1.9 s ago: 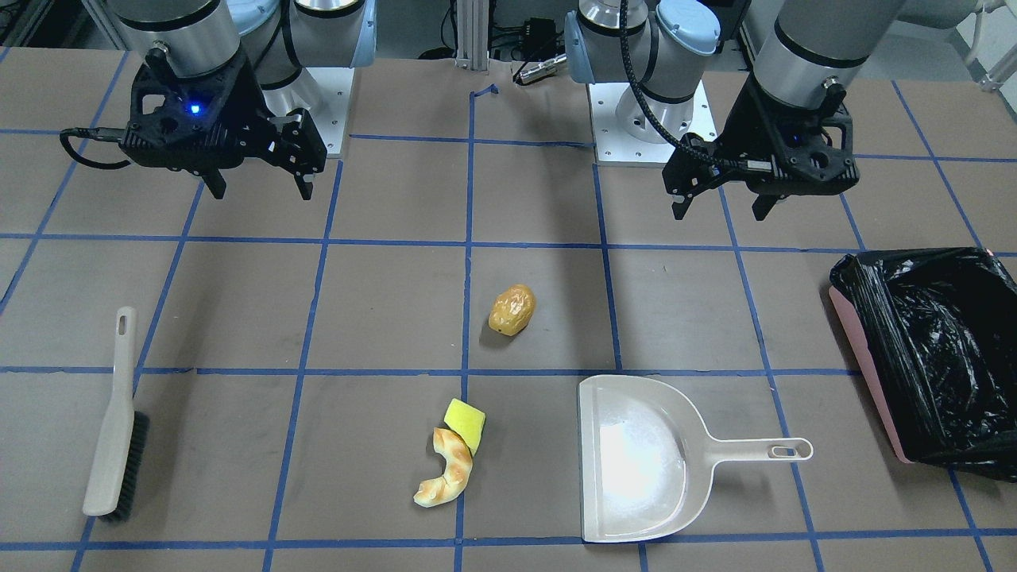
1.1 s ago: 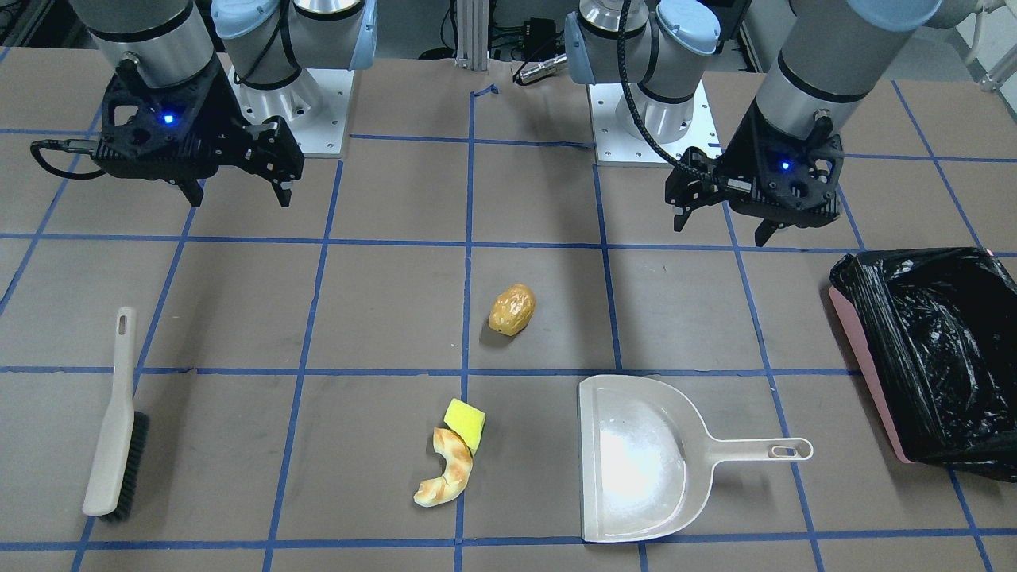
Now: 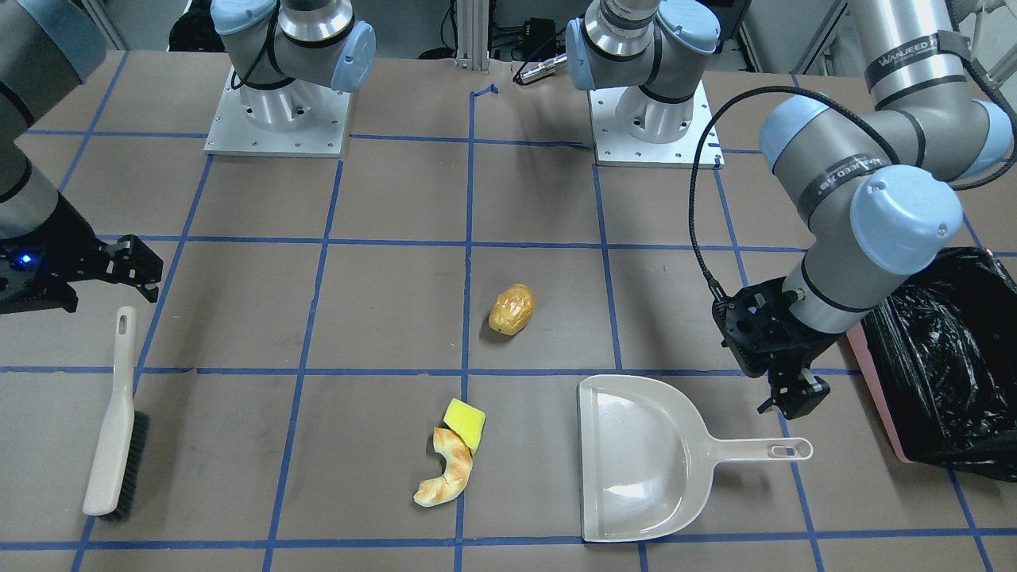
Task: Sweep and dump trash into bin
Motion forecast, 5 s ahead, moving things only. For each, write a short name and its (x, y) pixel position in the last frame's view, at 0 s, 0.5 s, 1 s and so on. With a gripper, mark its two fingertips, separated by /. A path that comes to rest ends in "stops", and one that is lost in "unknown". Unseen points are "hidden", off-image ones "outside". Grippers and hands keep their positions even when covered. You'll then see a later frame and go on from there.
white hand brush: (116, 426) (116, 426) (116, 426) (116, 426) (116, 426) (120, 425) (126, 424) (214, 430) (296, 430) (356, 418) (412, 409)
white dustpan: (661, 456) (661, 456) (661, 456) (661, 456) (661, 456) (662, 458) (663, 460) (661, 458) (646, 455) (632, 449) (625, 443)
robot's left gripper: (761, 406)/(726, 346) (746, 446)/(729, 383) (741, 470)/(728, 407) (733, 475)/(721, 412) (739, 475)/(725, 413) (729, 477)/(715, 417) (723, 472)/(706, 416) (712, 453)/(706, 434) (690, 439)/(688, 434) (670, 435)/(668, 430) (674, 431)/(672, 425)
robot's right gripper: (156, 296)/(81, 304) (144, 329)/(69, 338) (135, 348)/(64, 357) (147, 353)/(84, 363) (144, 355)/(99, 362) (136, 354)/(118, 357) (142, 353)/(124, 355) (227, 359)/(209, 360) (339, 352)/(322, 352) (397, 343)/(380, 341) (432, 338)/(416, 336)

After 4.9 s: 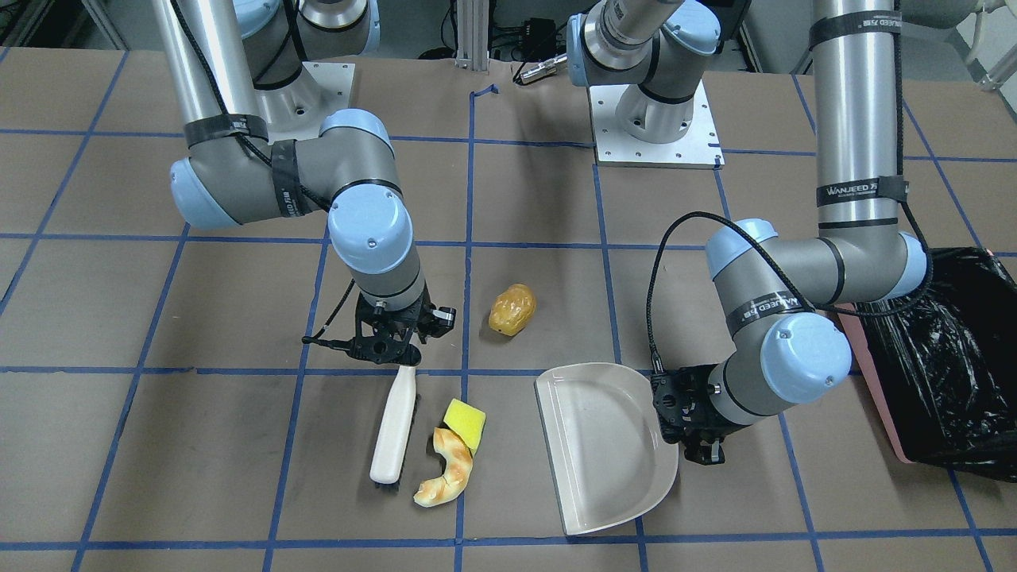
white hand brush: (396, 405) (458, 419) (496, 413) (531, 403) (566, 394) (536, 365) (491, 332) (465, 303) (480, 281) (502, 282) (526, 294)
white dustpan: (625, 443) (625, 443) (625, 441) (626, 438) (628, 436) (630, 412) (632, 383) (632, 355) (627, 328) (625, 318) (625, 318)
brown potato: (512, 310) (512, 310) (512, 310) (512, 310) (512, 310) (512, 310) (512, 310) (512, 310) (513, 310) (530, 315) (555, 322)
yellow sponge piece: (464, 423) (498, 433) (539, 426) (580, 418) (622, 410) (632, 387) (635, 361) (635, 335) (628, 308) (626, 299) (627, 299)
curved croissant: (447, 469) (488, 483) (529, 482) (570, 480) (611, 477) (621, 452) (624, 422) (624, 393) (616, 364) (613, 354) (615, 355)
robot's left gripper: (672, 432)/(671, 426) (675, 430)/(674, 424) (675, 430)/(673, 424) (675, 430)/(674, 424) (676, 429)/(675, 424) (679, 420)/(678, 414) (686, 374)/(686, 369) (674, 335)/(674, 330) (669, 317)/(668, 312) stops
robot's right gripper: (422, 338)/(406, 335) (485, 354)/(469, 351) (556, 361)/(540, 357) (619, 347)/(603, 343) (606, 327)/(589, 323) (547, 311)/(530, 307) (497, 262)/(481, 258) (482, 225)/(467, 221) (502, 226)/(488, 223) (527, 246)/(513, 243) (577, 256)/(563, 253)

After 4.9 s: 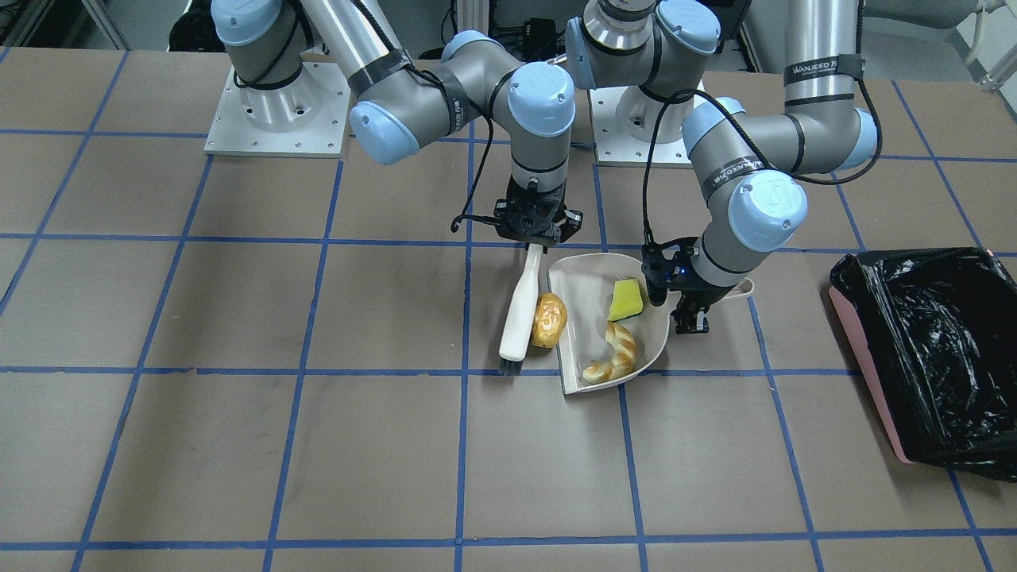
white hand brush: (523, 292) (536, 299) (548, 305) (465, 332) (352, 366) (248, 391) (157, 412) (127, 413) (121, 422) (116, 427) (112, 427)
white dustpan: (625, 318) (627, 320) (630, 322) (629, 329) (627, 337) (732, 344) (857, 346) (952, 324) (986, 273) (1007, 246) (1007, 257)
brown potato: (548, 321) (574, 326) (600, 331) (604, 337) (603, 344) (710, 348) (839, 349) (949, 332) (989, 287) (996, 267) (948, 288)
yellow sponge piece: (626, 299) (631, 302) (636, 304) (635, 310) (631, 317) (728, 315) (842, 310) (934, 292) hidden hidden hidden
curved croissant: (613, 354) (618, 357) (623, 360) (626, 366) (627, 374) (747, 380) (886, 383) (992, 362) hidden hidden hidden
robot's left gripper: (669, 316)/(668, 311) (671, 317)/(670, 313) (673, 322)/(673, 318) (668, 329)/(667, 324) (668, 333)/(667, 328) (737, 341)/(735, 335) (900, 315)/(895, 309) (995, 272)/(990, 268) outside outside outside
robot's right gripper: (565, 253)/(551, 250) (598, 261)/(583, 258) (577, 259)/(562, 256) (520, 253)/(503, 251) (389, 289)/(370, 287) (252, 322)/(233, 322) (187, 340)/(168, 340) (154, 350)/(136, 350) (150, 355)/(133, 355) (150, 358)/(133, 357) (161, 358)/(113, 356)

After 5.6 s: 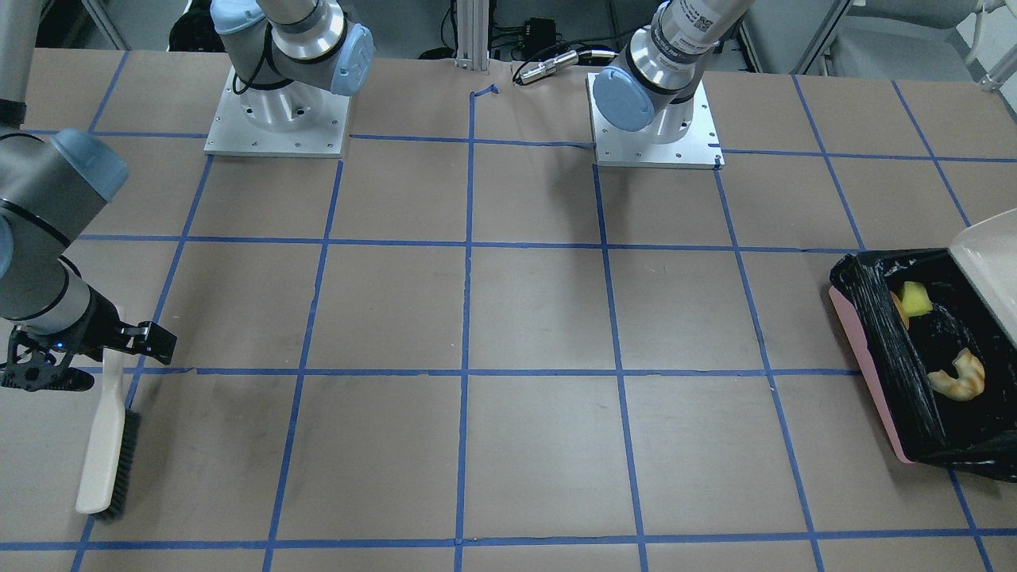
white dustpan: (1007, 270) (915, 337) (822, 402) (734, 444) (691, 461) (672, 467) (661, 466) (649, 465) stops
robot's left gripper: outside outside (885, 411)/(883, 405) (780, 452)/(779, 446) (731, 474)/(730, 468) (717, 474)/(716, 468) (705, 481)/(701, 446) (700, 480)/(689, 419) (730, 444)/(706, 380) (766, 393)/(714, 331) (754, 308)/(682, 265)
robot's right gripper: (168, 358)/(106, 355) (168, 359)/(107, 353) (166, 362)/(106, 353) (172, 363)/(113, 353) (170, 359)/(109, 349) (147, 314)/(80, 302) (159, 244)/(82, 232) (258, 221)/(179, 212) (286, 214)/(206, 208) stops

